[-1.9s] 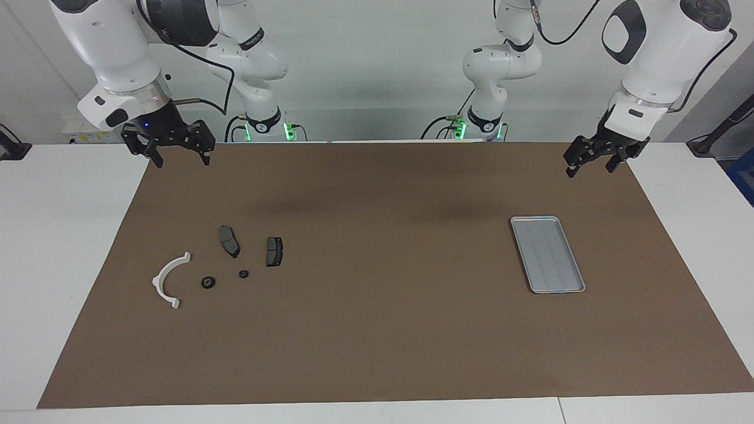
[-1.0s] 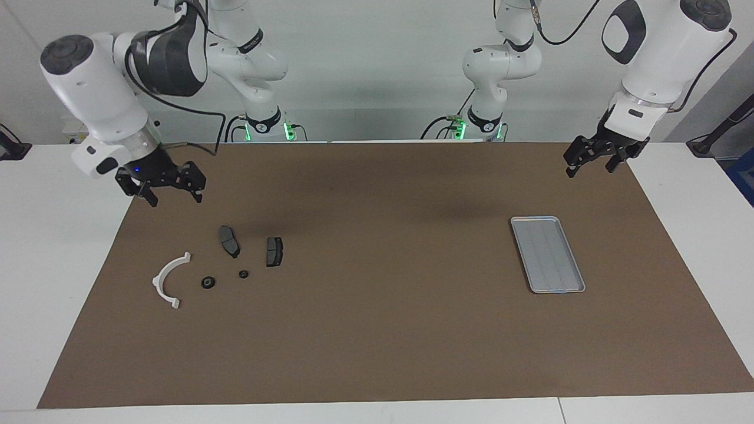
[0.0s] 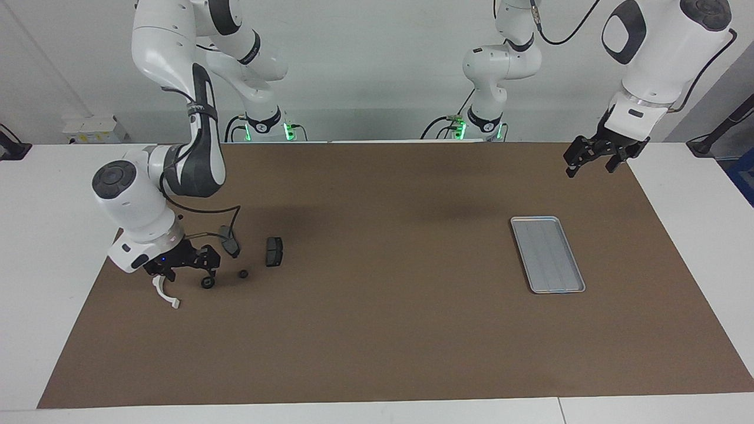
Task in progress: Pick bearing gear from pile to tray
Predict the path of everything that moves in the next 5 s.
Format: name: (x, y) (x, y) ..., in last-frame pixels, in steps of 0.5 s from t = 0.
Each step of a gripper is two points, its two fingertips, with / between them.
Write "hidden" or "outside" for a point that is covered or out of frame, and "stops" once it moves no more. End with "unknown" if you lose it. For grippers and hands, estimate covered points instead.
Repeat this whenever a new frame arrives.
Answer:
larger black bearing gear: (209, 281) (209, 281) (209, 281) (208, 283) (207, 283) (209, 277) (305, 240) (384, 217) (391, 233) (390, 241) (389, 241)
robot's right gripper: (174, 279)/(212, 275) (185, 294)/(220, 289) (190, 293)/(225, 287) (195, 291)/(219, 286) (201, 289)/(213, 287) (198, 280)/(212, 277) (306, 245)/(320, 244) (386, 226)/(398, 225) (385, 244)/(396, 244) (384, 248)/(395, 248) (364, 252)/(392, 251)

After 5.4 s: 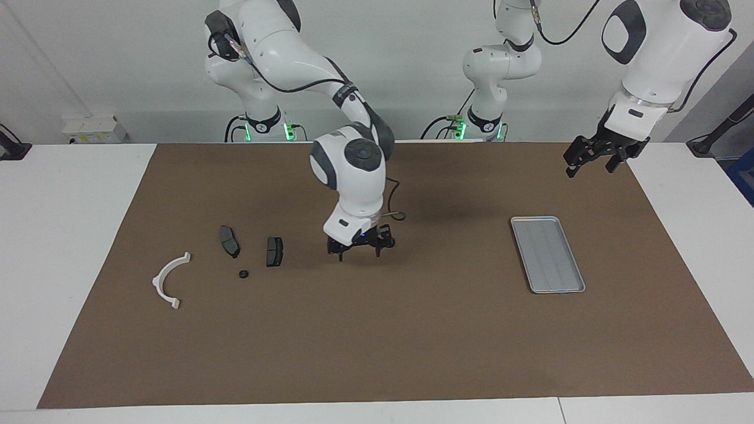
larger black bearing gear: (389, 241) (389, 241) (389, 241) (389, 241) (389, 241) (389, 241) (389, 241) (389, 241) (388, 241) (410, 240) (476, 232)
smaller black bearing gear: (244, 273) (244, 273) (244, 273) (244, 273) (244, 273) (244, 273) (244, 273) (244, 275) (241, 277) (226, 276) (282, 266)
robot's left gripper: (572, 174)/(609, 169) (572, 174)/(608, 169) (537, 180)/(569, 172) (471, 213)/(497, 197) (408, 250)/(432, 231) (381, 257)/(403, 239) (380, 252)/(402, 235) (382, 250)/(401, 235) (387, 247)/(395, 240) (399, 247)/(407, 240) (476, 236)/(485, 230)
robot's right gripper: (285, 270)/(323, 265) (214, 268)/(252, 261) (210, 264)/(246, 259) (220, 267)/(254, 261) (225, 271)/(258, 265) (228, 275)/(258, 269) (229, 278)/(259, 273) (239, 279)/(249, 277) (234, 282)/(243, 281) (215, 281)/(225, 279) (266, 275)/(276, 274)

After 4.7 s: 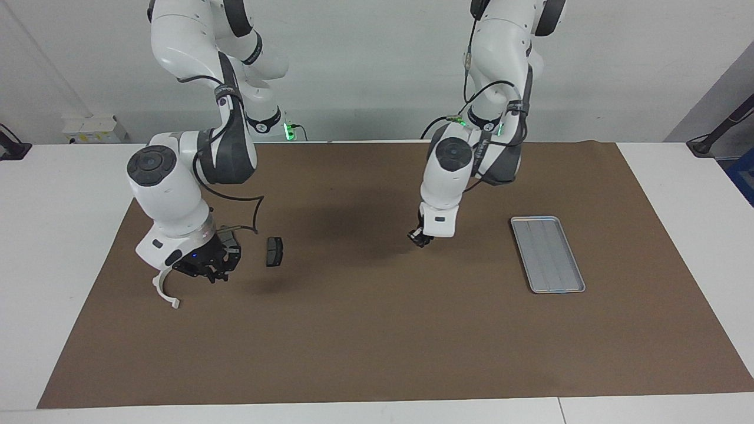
larger black bearing gear: (422, 239) (501, 229) (533, 231) (541, 233) (537, 236) stops
smaller black bearing gear: (219, 276) (314, 260) (385, 248) (403, 252) stops
robot's left gripper: (423, 245)/(431, 238) (501, 236)/(510, 231) (535, 237)/(545, 234) (537, 238)/(546, 235) (534, 239)/(543, 236) (532, 240)/(544, 236) (528, 242)/(551, 232) (455, 246)/(477, 232) (394, 258)/(414, 245) (389, 256)/(407, 245) (392, 258)/(406, 248)
robot's right gripper: (215, 280)/(225, 278) (320, 260)/(329, 258) (397, 243)/(406, 242) (399, 258)/(407, 257) (395, 262)/(403, 261) (363, 264)/(397, 263) (216, 274)/(259, 264) (145, 214)/(195, 207) (160, 179)/(204, 176) (168, 178)/(212, 174) (168, 172)/(212, 169)

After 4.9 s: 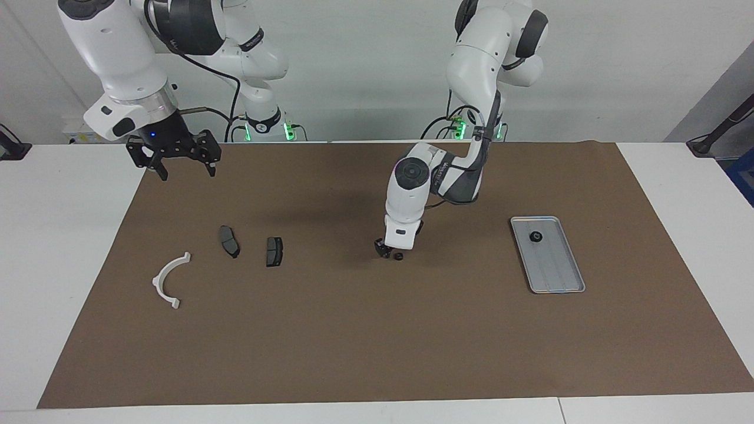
smaller black bearing gear: (399, 256) (399, 256) (398, 256) (410, 257) (464, 253) (529, 243) (551, 245) (562, 251) (562, 260) stops
robot's left gripper: (390, 257)/(406, 247) (394, 261)/(409, 250) (397, 259)/(403, 254) (404, 262)/(410, 257) (460, 258)/(465, 253) (528, 243)/(535, 240) (547, 248)/(554, 246) (561, 254)/(568, 252) (559, 262)/(566, 260) (557, 266)/(564, 264) (552, 266)/(568, 260)

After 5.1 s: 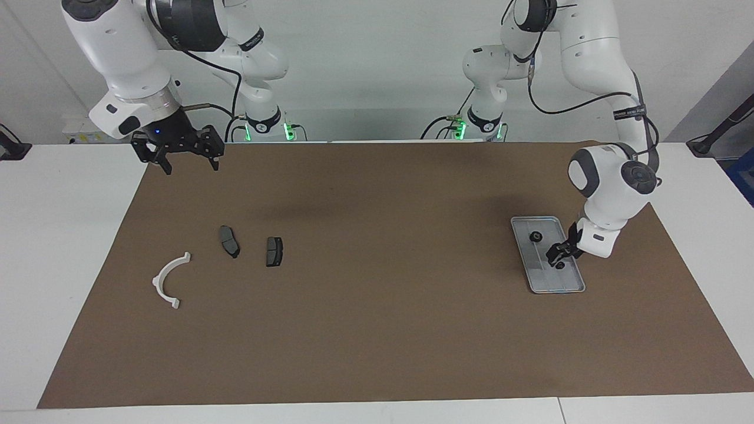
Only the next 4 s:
robot's left gripper: (554, 263)/(576, 255) (593, 212)/(620, 200) (586, 168)/(617, 160) (577, 183)/(608, 176) (582, 186)/(614, 178) (581, 186)/(613, 179) (582, 185)/(615, 178) (582, 185)/(615, 177) (579, 180)/(613, 173)

